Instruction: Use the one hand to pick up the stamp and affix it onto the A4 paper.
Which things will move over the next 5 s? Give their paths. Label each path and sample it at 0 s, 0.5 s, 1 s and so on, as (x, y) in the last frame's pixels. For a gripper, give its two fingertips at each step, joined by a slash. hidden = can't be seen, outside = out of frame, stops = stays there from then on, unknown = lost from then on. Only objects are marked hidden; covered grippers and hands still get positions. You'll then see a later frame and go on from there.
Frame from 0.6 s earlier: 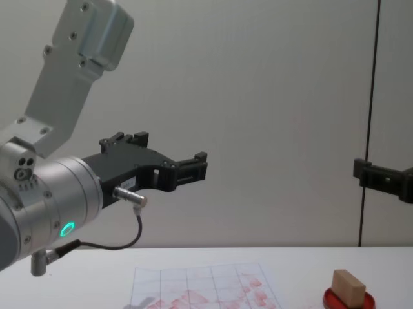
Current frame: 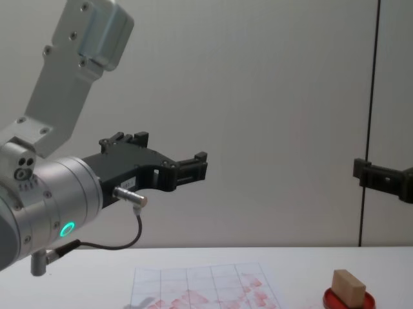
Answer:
wooden block stamp: (348, 288) (348, 288) (348, 288) (348, 288) (348, 288) (348, 288) (348, 288) (352, 291) (350, 284) (345, 271) (319, 212)
robot's right gripper: (351, 174)/(408, 163) (348, 177)/(405, 167) (324, 216)/(382, 207) (319, 248)/(376, 240) (319, 270)/(375, 263) (320, 283)/(368, 278) (336, 287)/(358, 284) (344, 293)/(356, 291) (343, 300)/(356, 299) (335, 273)/(348, 272) (309, 212)/(322, 211)

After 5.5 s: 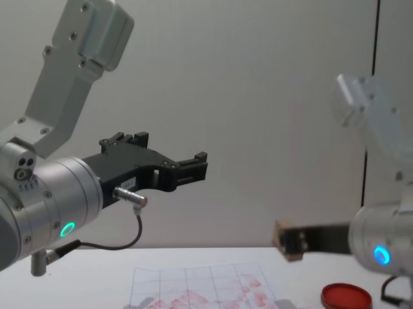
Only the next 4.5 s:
wooden block stamp: (288, 241) (269, 264) (249, 286) (229, 308) (236, 308) (251, 293) (292, 231) (347, 240) (359, 267) (351, 284)
robot's right gripper: (278, 241)/(291, 239) (243, 305)/(256, 302) outside outside outside (234, 308)/(247, 305) (279, 238)/(292, 237) (342, 254)/(356, 253) (346, 284)/(359, 283) (324, 288)/(360, 285)

